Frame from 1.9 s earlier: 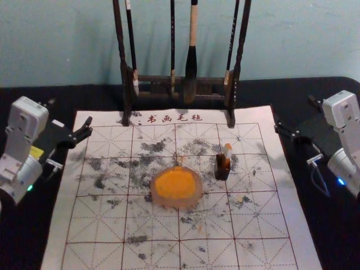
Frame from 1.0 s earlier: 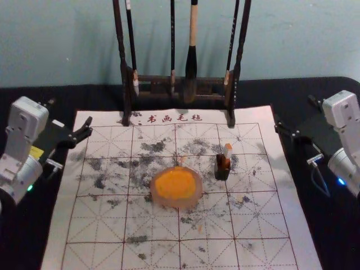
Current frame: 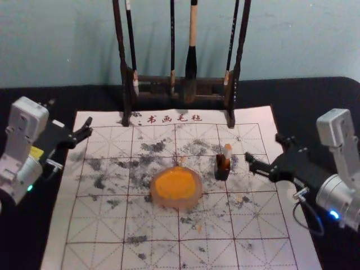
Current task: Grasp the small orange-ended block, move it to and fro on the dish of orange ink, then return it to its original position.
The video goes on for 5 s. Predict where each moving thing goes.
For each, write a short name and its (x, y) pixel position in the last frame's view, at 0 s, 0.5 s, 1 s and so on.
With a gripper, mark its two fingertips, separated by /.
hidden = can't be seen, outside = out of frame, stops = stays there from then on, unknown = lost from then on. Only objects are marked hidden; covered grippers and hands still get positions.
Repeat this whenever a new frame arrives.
small orange-ended block: (226, 157) (226, 157) (226, 157) (226, 157) (226, 157) (227, 157) (228, 157) (227, 147) (223, 137) (205, 140) (194, 155)
robot's right gripper: (247, 153)/(276, 135) (222, 152)/(251, 136) (212, 148)/(241, 133) (211, 150)/(240, 134) (214, 147)/(237, 135) (221, 144)/(231, 139) (224, 143)/(229, 140) (223, 136)/(227, 134) (224, 116)/(229, 113) (198, 130)/(202, 125) (186, 144)/(189, 139)

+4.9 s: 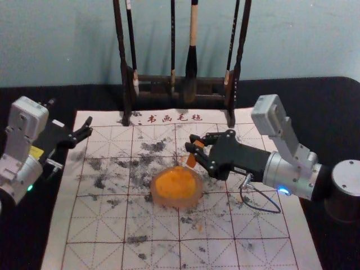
small orange-ended block: (195, 154) (190, 156) (186, 160) (182, 164) (175, 164) (175, 167) (178, 167) (181, 167) (184, 170) (184, 175) (180, 180)
robot's right gripper: (187, 143)/(190, 138) (183, 144)/(186, 139) (180, 147)/(183, 142) (174, 153)/(177, 148) (167, 152)/(170, 147) (166, 156)/(168, 151) (169, 155)/(172, 151) (173, 156)/(175, 151) (176, 158)/(178, 153) (176, 164)/(178, 159) (169, 170)/(172, 165)

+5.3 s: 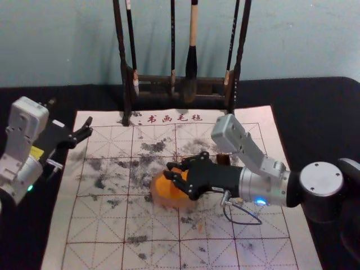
small orange-ended block: (175, 182) (170, 178) (170, 170) (176, 168) (182, 168) (184, 171) (183, 176) (176, 178) (171, 177) (174, 173) (176, 168)
robot's right gripper: (165, 171)/(167, 165) (159, 166)/(162, 161) (161, 159)/(164, 154) (167, 156)/(169, 151) (174, 157)/(176, 152) (176, 160)/(179, 155) (174, 164)/(176, 159) (166, 168)/(168, 162) (160, 166)/(163, 161) (158, 160)/(161, 155) (164, 155)/(167, 150)

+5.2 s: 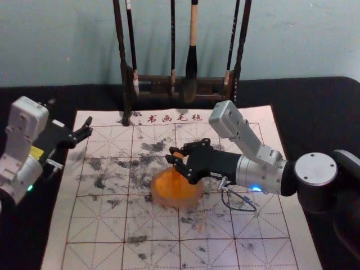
small orange-ended block: (177, 167) (182, 169) (184, 172) (183, 176) (179, 179) (174, 178) (170, 175) (170, 172) (173, 170) (176, 167) (183, 154)
robot's right gripper: (167, 155)/(170, 150) (174, 156)/(176, 151) (177, 161)/(180, 156) (175, 165)/(178, 160) (169, 168)/(172, 163) (164, 166)/(166, 161) (160, 164)/(162, 159) (161, 160)/(164, 155) (164, 159)/(167, 154) (167, 158)/(169, 153) (172, 143)/(176, 138)

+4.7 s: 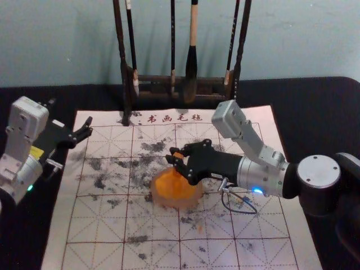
small orange-ended block: (177, 167) (188, 146) (215, 133) (228, 146) (230, 153) (229, 153) (228, 153) (228, 155) (228, 158) (227, 159) (226, 161)
robot's right gripper: (168, 154)/(171, 149) (178, 133)/(182, 129) (211, 118)/(215, 114) (223, 131)/(227, 127) (225, 137)/(229, 134) (223, 138)/(227, 134) (223, 138)/(227, 135) (221, 141)/(226, 138) (223, 144)/(227, 141) (221, 145)/(226, 143) (220, 147)/(225, 144)

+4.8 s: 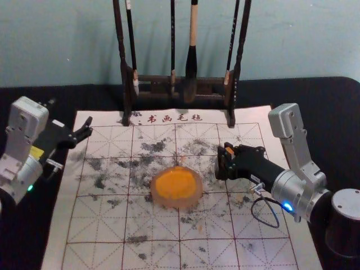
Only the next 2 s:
robot's right gripper: (221, 147)/(225, 144) (220, 147)/(225, 144) (213, 149)/(230, 140) (208, 152)/(236, 135) (243, 105)/(279, 91)

